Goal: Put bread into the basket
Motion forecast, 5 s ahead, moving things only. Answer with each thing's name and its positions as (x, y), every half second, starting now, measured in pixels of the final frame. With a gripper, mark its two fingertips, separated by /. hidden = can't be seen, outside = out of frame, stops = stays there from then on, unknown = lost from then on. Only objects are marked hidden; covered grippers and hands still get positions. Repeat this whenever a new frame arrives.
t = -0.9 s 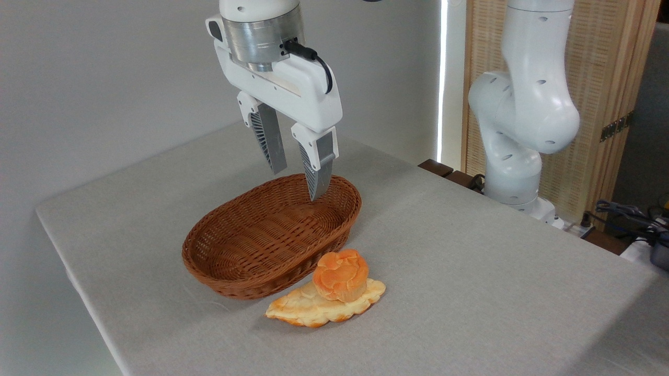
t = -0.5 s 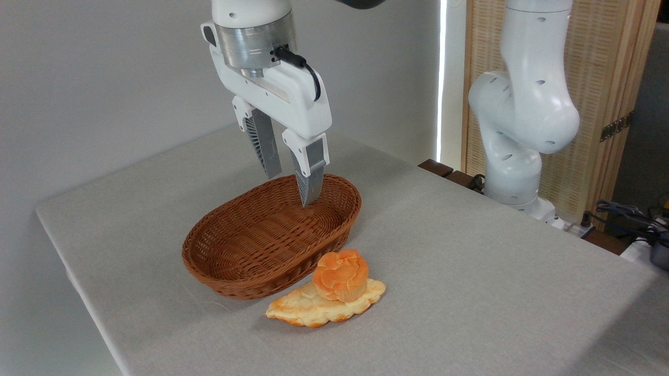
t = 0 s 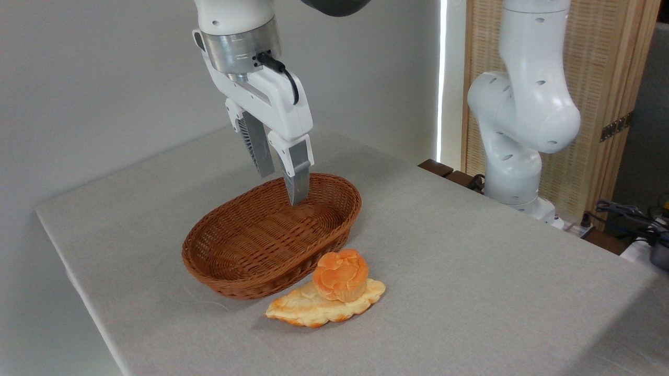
round orange bread: (341, 276) (341, 276) (341, 276) (341, 276) (341, 276) (341, 276) (341, 276) (342, 277) (329, 266) (293, 239) (272, 222)
robot gripper: (264, 176)/(295, 206) (264, 176)/(294, 204) (264, 175)/(295, 202) (267, 183)/(298, 211) (281, 212)/(311, 241) (306, 247)/(334, 276) (322, 269)/(347, 299) (324, 271)/(346, 297) (312, 261)/(329, 281) (278, 234)/(294, 253) (257, 217)/(273, 236)

